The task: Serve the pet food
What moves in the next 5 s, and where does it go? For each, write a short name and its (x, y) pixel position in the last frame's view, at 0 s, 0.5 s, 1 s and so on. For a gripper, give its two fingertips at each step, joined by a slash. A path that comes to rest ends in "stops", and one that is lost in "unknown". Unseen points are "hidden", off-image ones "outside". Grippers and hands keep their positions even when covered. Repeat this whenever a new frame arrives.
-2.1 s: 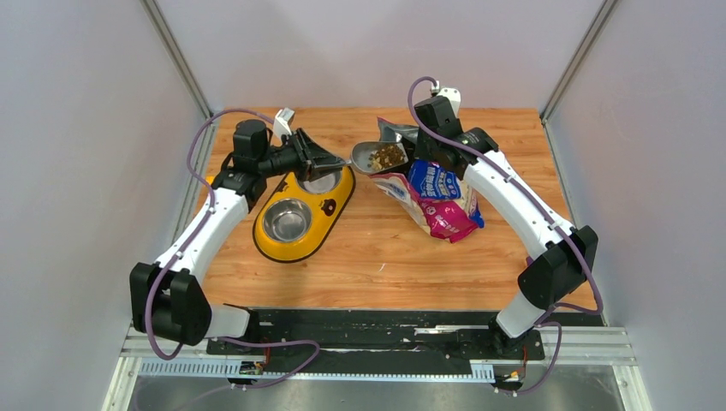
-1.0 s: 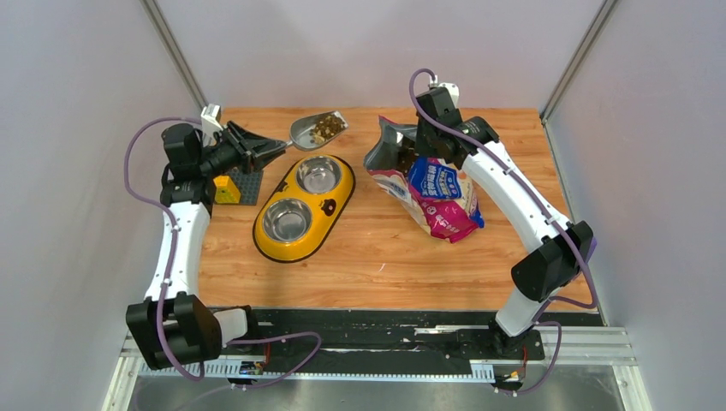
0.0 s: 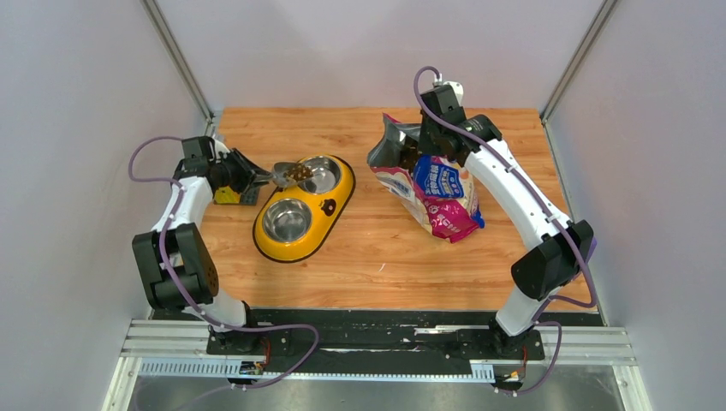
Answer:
metal scoop: (287, 175) (292, 173) (292, 159) (298, 141) (360, 135) (385, 151) (400, 157) (409, 160) (414, 167) (411, 167) (396, 155)
robot's left gripper: (269, 180)/(272, 175) (279, 173)/(284, 171) (283, 168)/(290, 167) (282, 138)/(288, 138) (336, 131)/(340, 131) (351, 149)/(355, 150) (384, 156)/(389, 157) (395, 164)/(400, 166) (406, 176)/(410, 176) (386, 169)/(390, 167) (363, 160)/(365, 156)

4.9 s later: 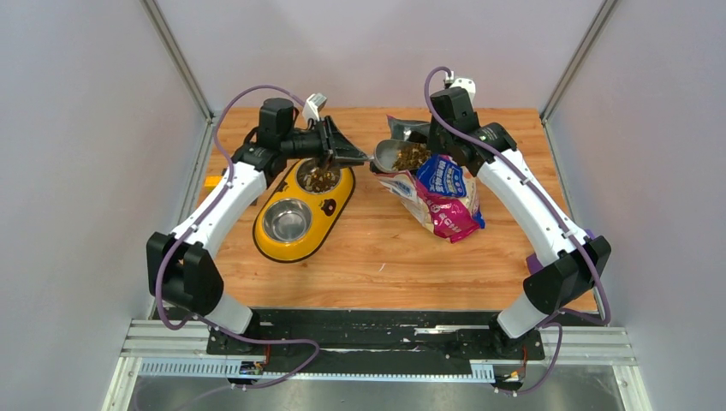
metal scoop: (397, 156) (390, 153) (378, 149) (355, 144) (331, 145) (312, 160) (295, 176) (288, 189) (280, 199) (276, 216) (270, 226)
robot's left gripper: (364, 160)/(367, 157) (354, 159)/(356, 155) (344, 153)/(346, 149) (323, 155)/(324, 150) (294, 161)/(295, 157) (275, 178)/(276, 174) (269, 197)/(270, 192) (266, 210)/(268, 206) (262, 222)/(263, 217) (261, 234)/(262, 229) (256, 239)/(258, 233)

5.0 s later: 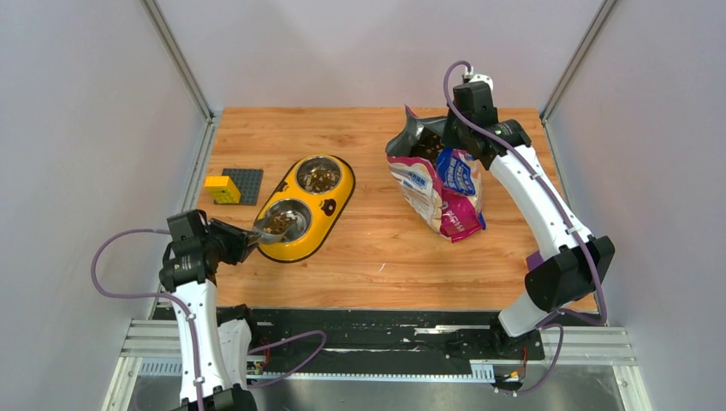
metal scoop: (270, 227) (256, 232) (253, 225) (273, 185) (340, 136) (400, 136) (414, 147) (419, 154) (417, 153) (409, 146) (399, 138)
robot's left gripper: (256, 240)/(258, 234) (242, 235)/(245, 229) (229, 226)/(234, 221) (253, 200)/(258, 196) (316, 136)/(319, 134) (366, 141)/(370, 140) (392, 149)/(397, 148) (411, 163)/(417, 162) (412, 160)/(417, 158) (380, 150)/(383, 148) (363, 142)/(366, 139)

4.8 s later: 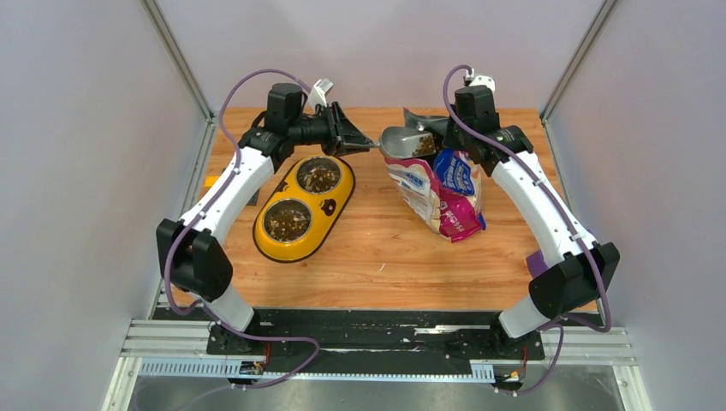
metal scoop: (404, 142) (393, 134) (359, 122) (322, 136) (304, 165) (299, 168) (341, 138) (387, 119) (406, 140) (420, 143) (422, 154)
robot's left gripper: (369, 146)/(372, 143) (355, 139)/(357, 135) (322, 132)/(323, 128) (287, 144)/(289, 140) (280, 171)/(284, 168) (291, 173)/(298, 173) (307, 139)/(313, 138) (358, 129)/(362, 130) (375, 142)/(379, 143) (404, 143)/(409, 143) (409, 163)/(415, 164)

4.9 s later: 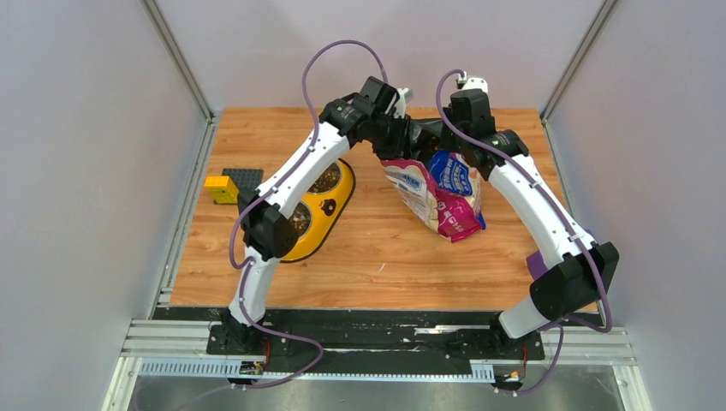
metal scoop: (422, 153) (422, 156) (412, 153) (398, 148) (387, 146) (379, 145) (358, 145) (323, 151) (283, 179) (265, 213) (268, 225)
robot's left gripper: (407, 162)/(413, 162) (420, 169)/(425, 169) (387, 157)/(391, 155) (362, 151)/(365, 148) (350, 151)/(352, 147) (338, 153)/(339, 150) (323, 157)/(324, 153) (295, 173)/(296, 169) (266, 209)/(267, 204) (253, 239)/(254, 234) (260, 245)/(262, 239)

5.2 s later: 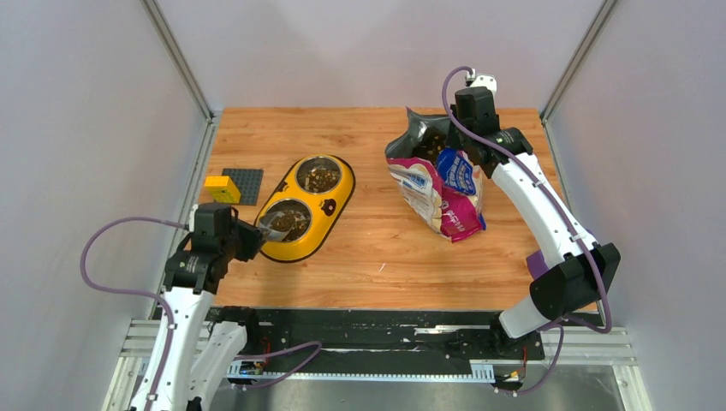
metal scoop: (272, 227) (271, 220) (264, 209) (276, 170) (326, 173) (345, 206) (345, 222) stops
robot's left gripper: (264, 237)/(266, 231) (264, 223)/(268, 218) (256, 211)/(262, 207) (263, 181)/(269, 177) (305, 166)/(309, 162) (333, 213)/(336, 208) (322, 246)/(333, 223) (300, 238)/(318, 212) (314, 198)/(337, 180) (377, 123)/(399, 122) (396, 126)/(416, 126)

